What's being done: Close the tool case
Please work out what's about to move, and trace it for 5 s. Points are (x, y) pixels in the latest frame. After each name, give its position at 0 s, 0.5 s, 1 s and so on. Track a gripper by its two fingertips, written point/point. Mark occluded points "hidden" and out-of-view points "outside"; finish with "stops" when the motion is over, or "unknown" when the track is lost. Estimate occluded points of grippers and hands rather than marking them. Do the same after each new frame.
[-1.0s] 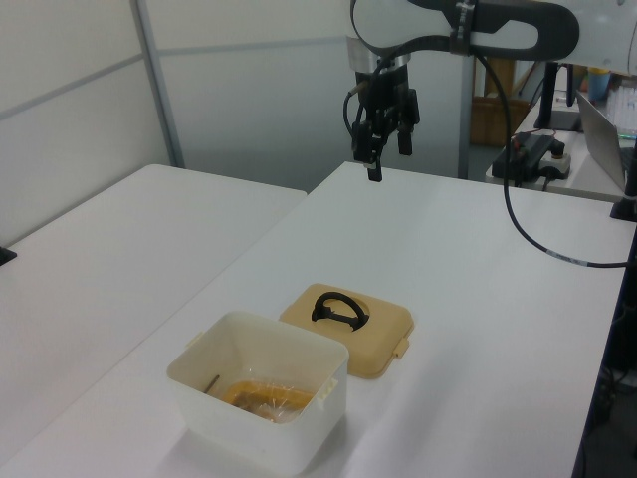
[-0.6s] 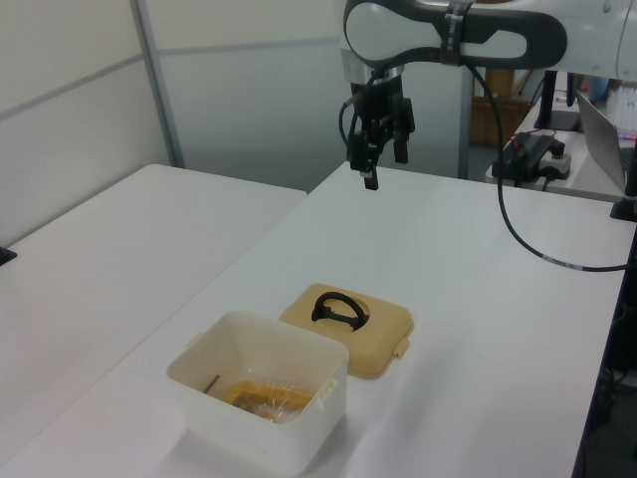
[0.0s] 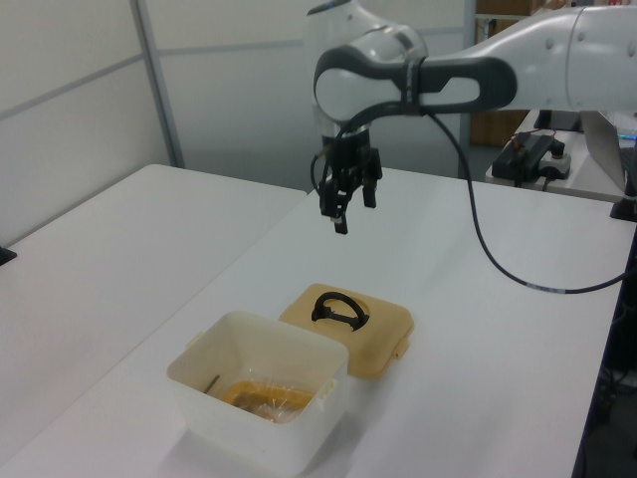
tan lid with black handle: (344, 329) (344, 329) (344, 329) (344, 329) (344, 329) (339, 331) (336, 320) (338, 281) (336, 266) (317, 281) (295, 304)
gripper: (371, 207)/(344, 231) (351, 236)/(326, 261) (349, 266)/(326, 294) (357, 281)/(335, 311) (349, 301)/(335, 321) (342, 313)/(339, 316) (340, 298)/(337, 301) (343, 260)/(340, 263) (342, 242)/(339, 245) (323, 252)/(320, 255) (303, 275)/(299, 279)

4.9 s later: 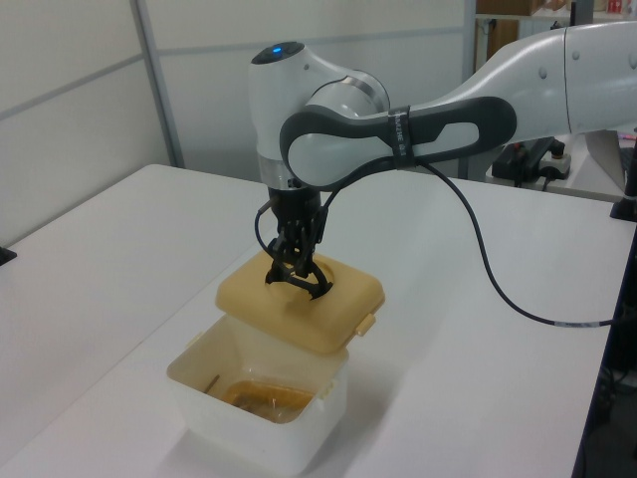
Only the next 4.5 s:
tan lid with black handle: (300, 298) (280, 326) (267, 349) (263, 360) stops
gripper: (307, 270)/(304, 274) (288, 294)/(284, 298) (273, 313)/(269, 317) (270, 319)/(261, 329) (279, 307)/(249, 336) (283, 289)/(246, 322) (315, 258)/(283, 290) (354, 219)/(323, 249) (376, 192)/(346, 220) (386, 187)/(356, 214)

